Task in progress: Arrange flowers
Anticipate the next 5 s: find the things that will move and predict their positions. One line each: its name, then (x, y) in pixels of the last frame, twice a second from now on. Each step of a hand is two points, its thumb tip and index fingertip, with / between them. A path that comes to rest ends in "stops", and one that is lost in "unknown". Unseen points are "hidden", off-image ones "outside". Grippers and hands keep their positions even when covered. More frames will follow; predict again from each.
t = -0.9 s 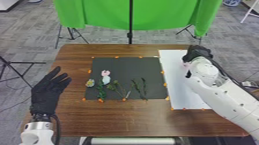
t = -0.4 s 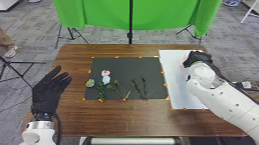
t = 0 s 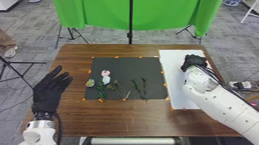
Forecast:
left hand: (61, 66)/(68, 73) (60, 67)/(68, 74) (60, 67)/(67, 74) (60, 67)/(67, 74) (60, 67)/(67, 74) (60, 67)/(67, 74) (61, 67)/(68, 74) (62, 68)/(70, 75) (59, 72)/(67, 78) stops
right hand: (185, 71)/(182, 68) (180, 70)/(177, 66) (156, 75)/(153, 70) (131, 80)/(129, 74) (151, 76)/(149, 71) (182, 70)/(180, 65) (204, 66)/(201, 62) (199, 69)/(197, 66) (189, 68)/(185, 64) (165, 74)/(162, 69) (139, 81)/(137, 77)

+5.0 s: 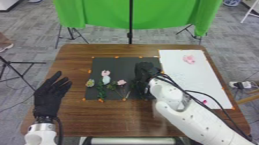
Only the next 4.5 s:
large pink flower: (189, 59) (189, 59) (189, 59) hidden hidden hidden (169, 67) (153, 86) (154, 85) (155, 85)
left hand: (60, 72)/(67, 78) (61, 72)/(68, 78) (62, 72)/(69, 78) (64, 71)/(71, 77) (65, 69)/(72, 75) (65, 69)/(72, 76) (63, 71)/(70, 77) (64, 71)/(71, 77) (64, 73)/(71, 79) (64, 75)/(71, 81)
right hand: (139, 81)/(137, 77) (138, 81)/(135, 77) (169, 67)/(165, 64) (187, 62)/(183, 59) (188, 65)/(185, 62) (187, 64)/(184, 61) (169, 70)/(165, 67) (153, 89)/(150, 84) (165, 81)/(160, 73) (178, 72)/(171, 61)

